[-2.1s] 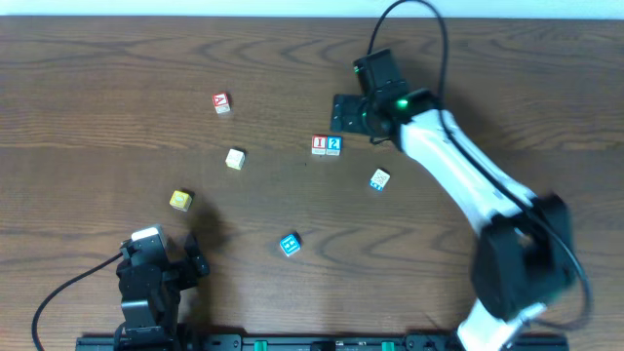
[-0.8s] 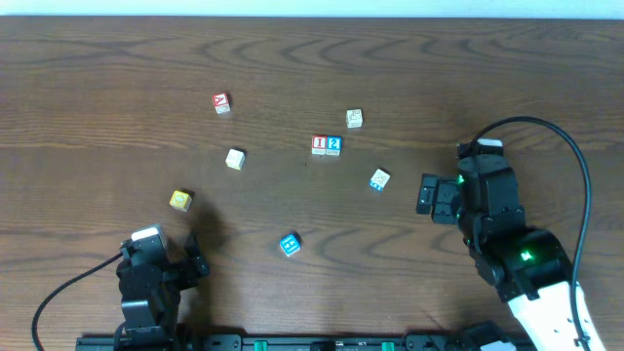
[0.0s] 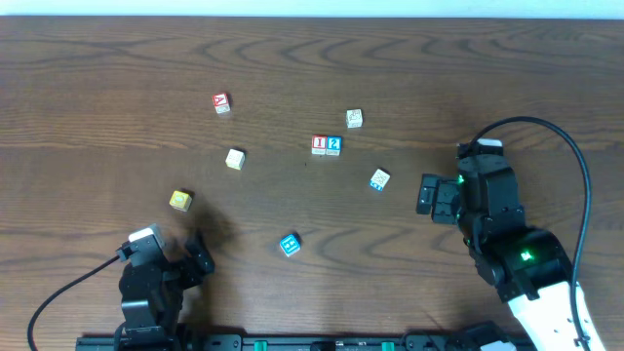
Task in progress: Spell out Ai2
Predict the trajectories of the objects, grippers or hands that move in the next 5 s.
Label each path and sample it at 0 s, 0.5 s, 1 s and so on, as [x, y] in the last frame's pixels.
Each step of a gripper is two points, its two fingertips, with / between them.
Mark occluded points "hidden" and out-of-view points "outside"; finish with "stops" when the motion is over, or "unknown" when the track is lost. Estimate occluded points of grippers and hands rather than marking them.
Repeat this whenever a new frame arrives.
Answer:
robot's left gripper: [155, 247]/[197, 232] [144, 213]/[192, 204] [146, 162]/[195, 161] [145, 56]/[193, 69] [173, 50]/[217, 56] [211, 51]/[248, 59] [196, 67]/[235, 62] [198, 80]/[239, 70] [197, 103]/[235, 89] [203, 107]/[240, 92] [201, 109]/[236, 93]

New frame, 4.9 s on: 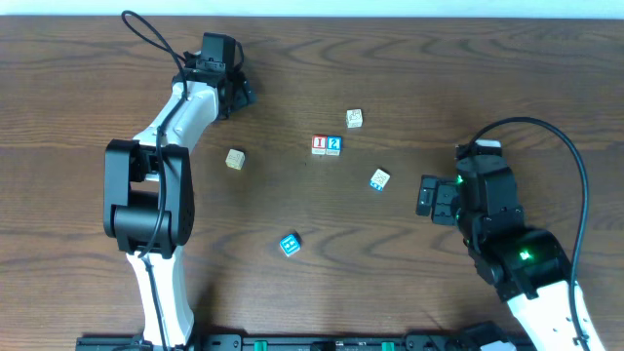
robot's left gripper: [201, 109]/[238, 93] [201, 110]/[235, 96] [204, 112]/[232, 100] [207, 110]/[226, 102] [211, 109]/[225, 103] [213, 108]/[224, 103] [215, 110]/[225, 104] [227, 111]/[236, 104] [261, 114]/[269, 106] [301, 134]/[309, 127] [300, 141]/[306, 132]

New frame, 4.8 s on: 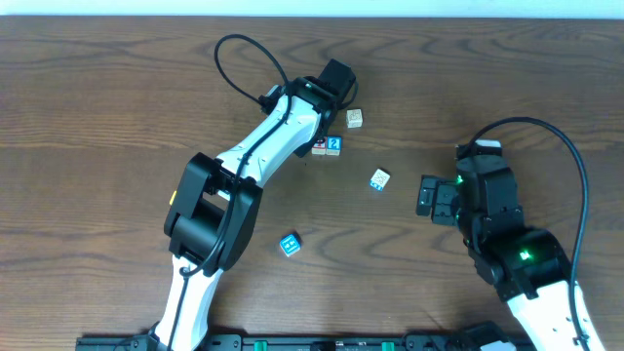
robot's left gripper: [296, 139]/[303, 130] [302, 143]/[308, 133] [299, 145]/[305, 135] [296, 147]/[305, 132] [291, 141]/[299, 125] [300, 102]/[301, 102] [299, 112]/[299, 112] [293, 113]/[294, 113] [294, 117]/[295, 117] [294, 124]/[295, 124] [294, 129]/[295, 129]

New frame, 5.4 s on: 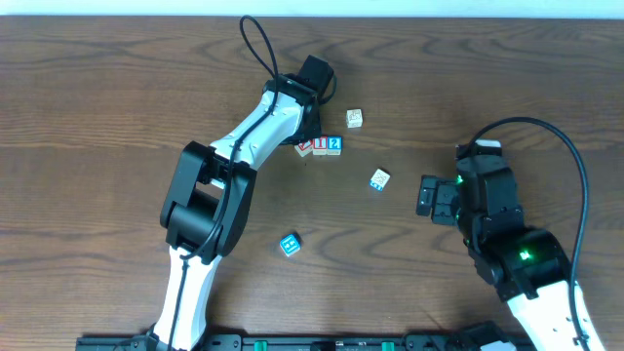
red letter A block: [303, 146] [304, 149] [304, 149] [305, 148] [305, 148] hidden hidden hidden [315, 144] stops
red letter I block: [320, 145] [320, 145] [320, 145] [320, 145] [320, 145] [320, 145] [325, 143] [327, 142] [329, 141] stops
blue number 2 block: [334, 145] [334, 145] [334, 145] [334, 145] [334, 145] [335, 145] [339, 143] [341, 143] [343, 142] stops
robot's left gripper: [293, 134]/[294, 134] [291, 139]/[292, 139] [289, 144]/[290, 144] [292, 146]/[293, 146] [288, 155]/[288, 155] [297, 163]/[298, 163] [305, 166]/[305, 166] [303, 157]/[304, 157] [303, 147]/[304, 147] [304, 141]/[305, 141] [306, 136]/[307, 136]

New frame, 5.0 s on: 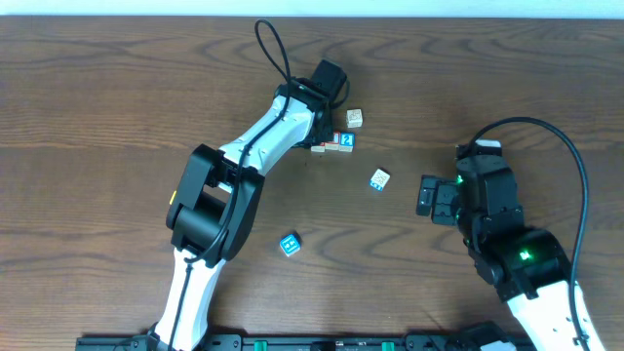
robot's left gripper: [306, 136]/[307, 136] [285, 94]/[286, 94] [266, 98]/[281, 96] [150, 106]/[194, 87] [144, 104]/[189, 86] [144, 100]/[189, 82] stops
robot's right gripper: [427, 181]/[482, 185] [427, 181]/[482, 185] [427, 181]/[482, 185] [422, 148]/[477, 153] [361, 123]/[404, 124] [371, 118]/[371, 118] [368, 132]/[368, 132] [363, 137]/[363, 137] [359, 137]/[359, 137] [352, 143]/[352, 143] [349, 143]/[349, 143]

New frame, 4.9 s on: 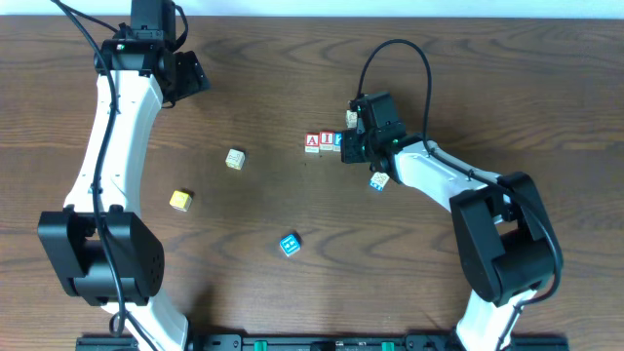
white picture block with green side: [354, 118] [354, 118] [354, 118] [354, 118] [354, 118] hidden hidden hidden hidden hidden [375, 110]
robot's left gripper: [144, 98]/[189, 81] [144, 97]/[189, 80] [144, 97]/[189, 79] [144, 96]/[189, 79] [135, 92]/[184, 78] [117, 82]/[171, 67] stops
robot's right gripper: [350, 143]/[350, 143] [348, 143]/[348, 143] [346, 144]/[346, 144] [344, 143]/[344, 143] [356, 125]/[396, 122] [362, 88]/[362, 88] [346, 108]/[346, 108] [341, 115]/[341, 115] [344, 120]/[344, 120] [366, 119]/[366, 119] [390, 74]/[390, 74]

